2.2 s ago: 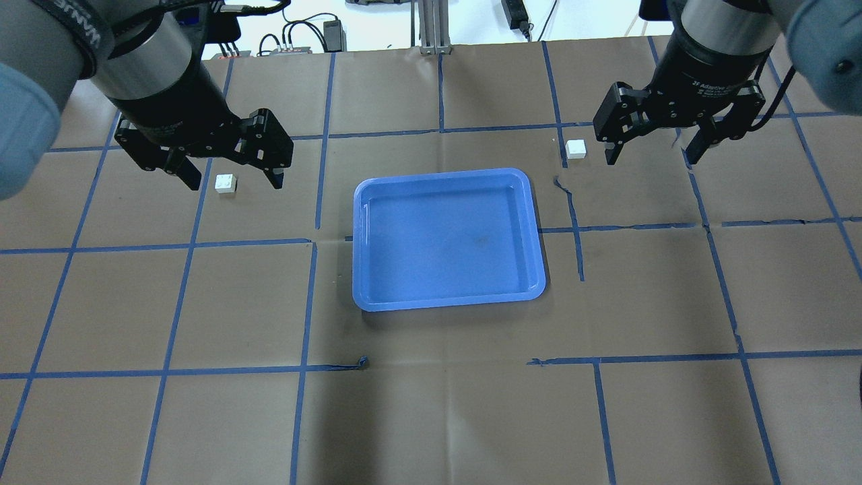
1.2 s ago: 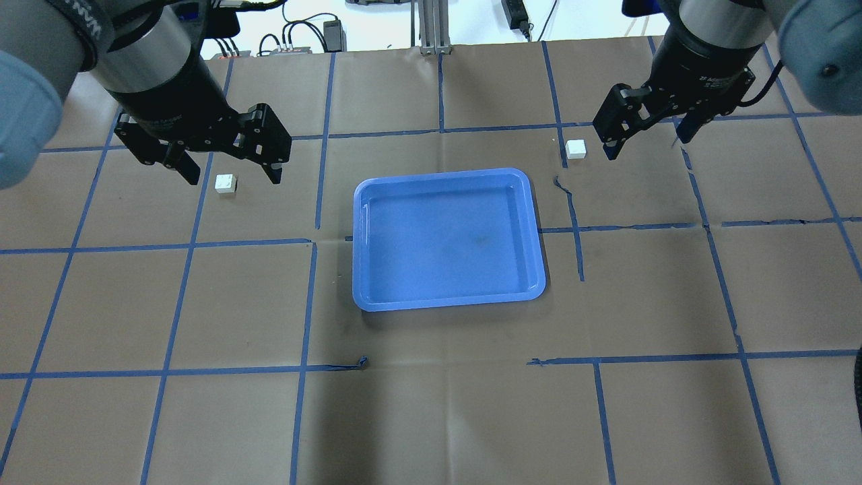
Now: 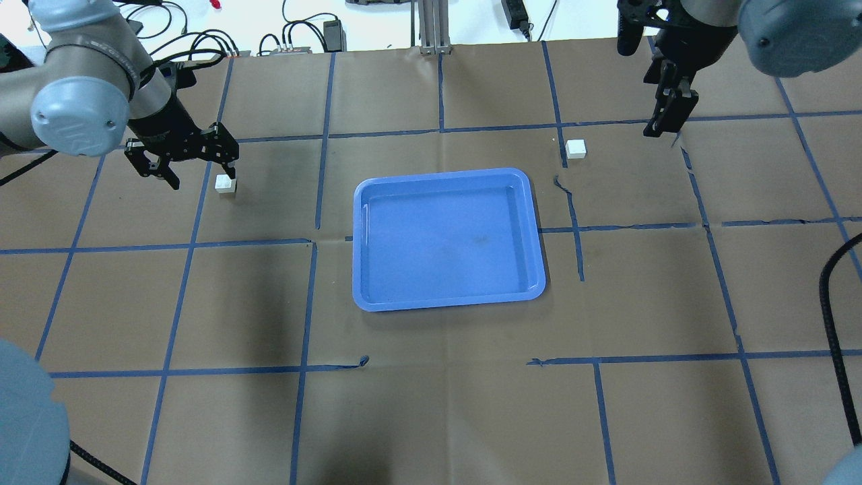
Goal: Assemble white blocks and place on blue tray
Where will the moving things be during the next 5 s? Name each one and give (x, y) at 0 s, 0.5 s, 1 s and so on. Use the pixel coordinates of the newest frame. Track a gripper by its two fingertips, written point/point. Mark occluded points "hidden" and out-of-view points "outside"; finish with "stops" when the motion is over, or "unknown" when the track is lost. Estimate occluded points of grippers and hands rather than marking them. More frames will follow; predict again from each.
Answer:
small white block: (225, 183) (225, 183) (225, 183) (225, 183) (225, 183) (226, 181) (245, 174) (323, 181) hidden (434, 233) (436, 241)
small white block: (575, 148) (575, 148) (575, 148) (575, 148) (575, 148) (575, 148) (575, 148) (576, 143) (585, 123) (596, 109) (594, 122)
robot's left gripper: (184, 186)/(234, 176) (197, 188)/(241, 183) (202, 190)/(244, 188) (205, 186)/(240, 187) (216, 185)/(236, 187) (219, 181)/(235, 182) (240, 173)/(255, 179) (334, 186)/(344, 199) (403, 212)/(407, 229) (434, 223)/(436, 239) (438, 230)/(440, 246)
robot's right gripper: (649, 132)/(648, 84) (631, 113)/(616, 71) (608, 126)/(597, 88) (598, 146)/(590, 110) (586, 159)/(578, 123) (585, 163)/(576, 128) (580, 158)/(575, 138) (579, 151)/(576, 138) (588, 126)/(586, 112) (597, 120)/(596, 104) (595, 131)/(594, 115)

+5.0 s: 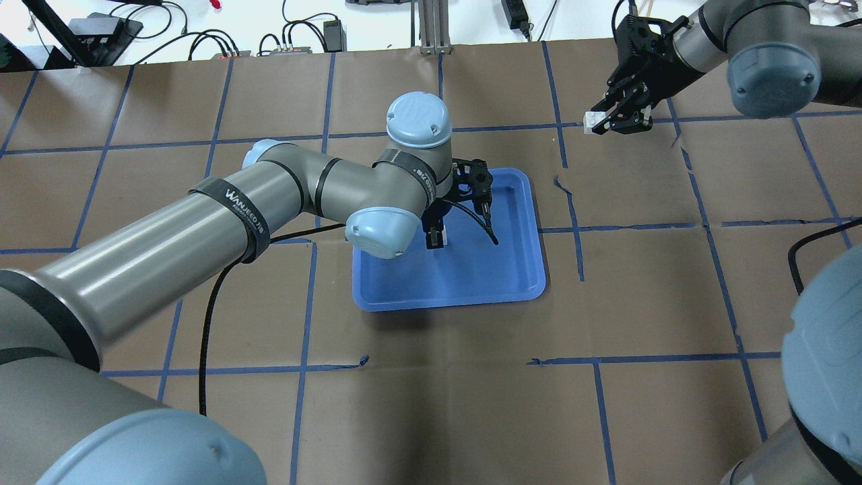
small white block: (594, 121) (590, 127) (585, 133) (568, 143) (516, 167) (474, 199) (463, 217) (460, 232) stops
robot's left gripper: (438, 229)/(440, 246) (438, 235)/(440, 254) (436, 218)/(440, 255) (421, 188)/(425, 231) (347, 186)/(357, 240) (261, 186)/(300, 236) (208, 169)/(276, 182) (187, 151)/(264, 144) stops
robot's right gripper: (595, 131)/(594, 115) (594, 133)/(593, 117) (591, 138)/(590, 122) (571, 153)/(570, 137) (512, 176)/(512, 160) (475, 209)/(476, 192) (462, 230)/(462, 213) (461, 241)/(461, 225) stops

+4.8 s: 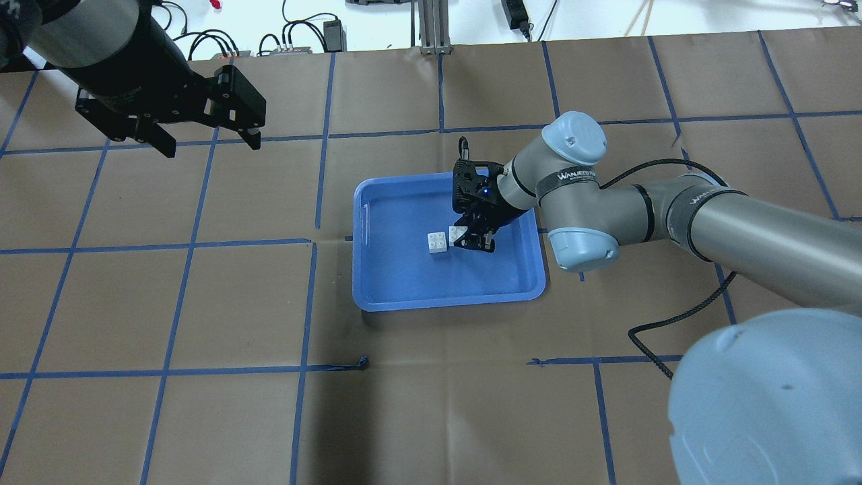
robot's left gripper: (181, 152)/(258, 144) (179, 149)/(257, 141) (176, 146)/(255, 137) (170, 144)/(248, 134) stops
robot's right gripper: (459, 244)/(459, 228) (457, 245)/(457, 229) (453, 246)/(453, 230) (453, 246)/(453, 231) (454, 251)/(454, 236) (453, 250)/(453, 234) (453, 250)/(453, 234) (453, 251)/(453, 233) (453, 253)/(453, 232) (453, 253)/(453, 226) (462, 230)/(469, 190)

